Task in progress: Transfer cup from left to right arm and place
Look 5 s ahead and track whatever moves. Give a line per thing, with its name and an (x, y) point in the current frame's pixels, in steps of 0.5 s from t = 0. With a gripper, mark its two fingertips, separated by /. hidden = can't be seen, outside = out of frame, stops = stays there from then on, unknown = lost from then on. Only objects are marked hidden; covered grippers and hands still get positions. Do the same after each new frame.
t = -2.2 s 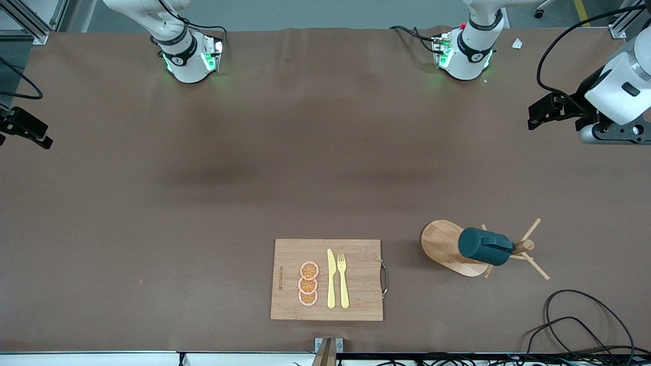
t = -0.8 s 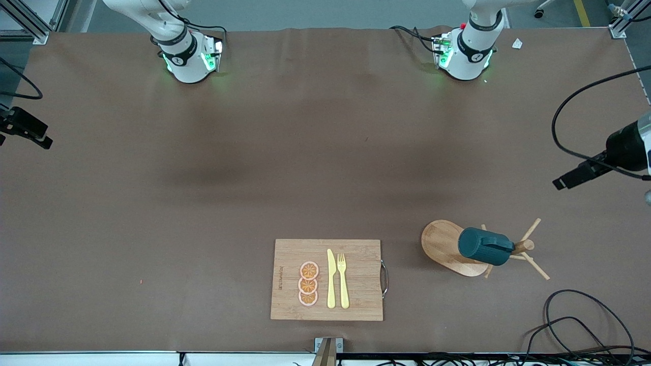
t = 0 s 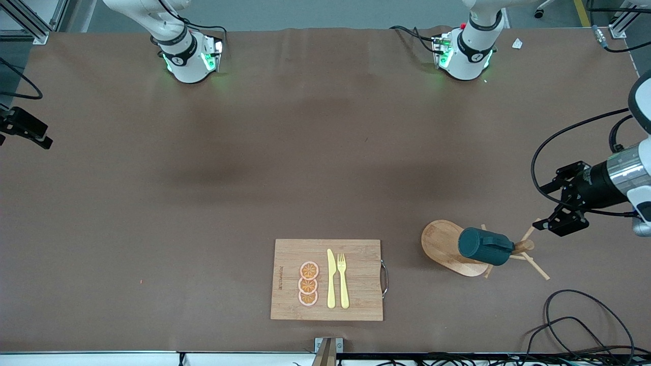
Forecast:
robot's left gripper: (537, 226)/(541, 193) (521, 234)/(524, 200) (518, 251)/(514, 216) (497, 262)/(492, 227) (491, 263)/(486, 229) (487, 263)/(483, 229) (485, 262)/(481, 229) (484, 263)/(481, 229) (486, 266)/(482, 233) stops

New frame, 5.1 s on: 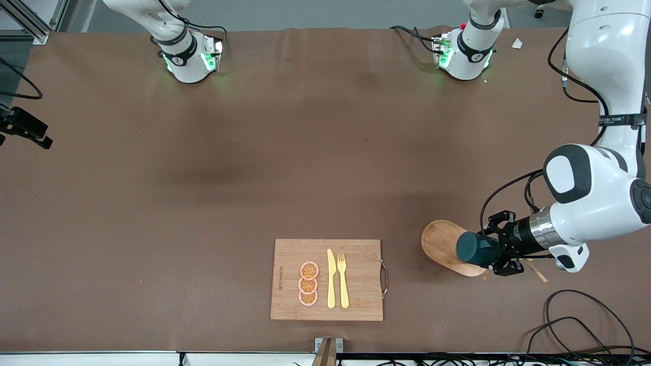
dark teal cup: (481, 250) (447, 241) (413, 232) (379, 223) (350, 216) (334, 199) (319, 182) (315, 176) stops
robot's left gripper: (483, 266)/(480, 237) (479, 265)/(477, 235) (424, 244)/(432, 218) (369, 228)/(387, 209) (337, 219)/(360, 207) (324, 203)/(345, 194) (311, 189)/(332, 180) (300, 177)/(324, 170) (293, 161)/(316, 153) (285, 131)/(310, 119) (328, 138)/(359, 119)
robot's right gripper: (4, 142)/(48, 145) (4, 142)/(48, 145) (4, 142)/(48, 145) (4, 142)/(48, 145) (2, 142)/(47, 145) (3, 142)/(47, 145) (7, 142)/(50, 145) (10, 140)/(53, 142) (14, 137)/(57, 137) (16, 135)/(58, 136) (19, 133)/(60, 135)

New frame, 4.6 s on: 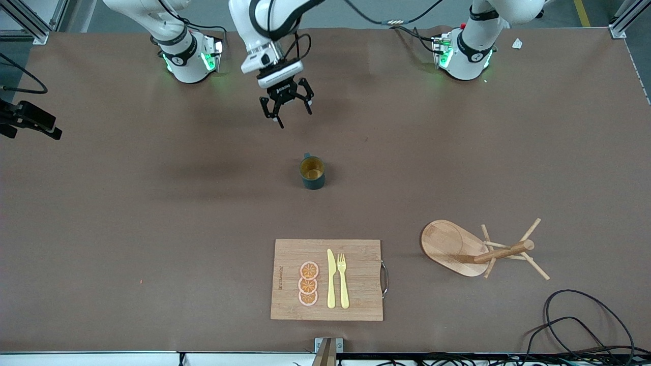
dark teal cup: (312, 172) (312, 172) (312, 172) (312, 172) hidden hidden hidden hidden (209, 235) (148, 241) (150, 234)
robot's left gripper: (284, 127)/(309, 114) (345, 143)/(377, 124) (480, 184)/(514, 164) (496, 173)/(537, 162) (509, 170)/(551, 162) (535, 166)/(579, 163) (548, 148)/(594, 144) (555, 132)/(602, 131) (544, 122)/(588, 123) stops
robot's right gripper: (16, 134)/(58, 136) (20, 133)/(61, 135) (60, 151)/(97, 151) (175, 166)/(208, 175) (290, 164)/(315, 178) (312, 168)/(334, 182) (317, 173)/(330, 179) (319, 179)/(320, 179) (235, 222)/(236, 222) (152, 235)/(153, 235) (153, 230)/(155, 229)

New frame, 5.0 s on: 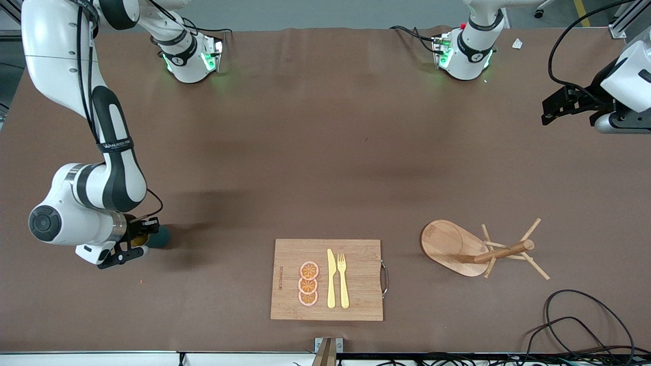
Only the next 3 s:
robot's right gripper: (153, 230)/(155, 229) (149, 230)/(153, 228) (105, 243)/(131, 232) (43, 207)/(81, 205) outside/(37, 155) (4, 130)/(47, 132) (5, 116)/(48, 118)

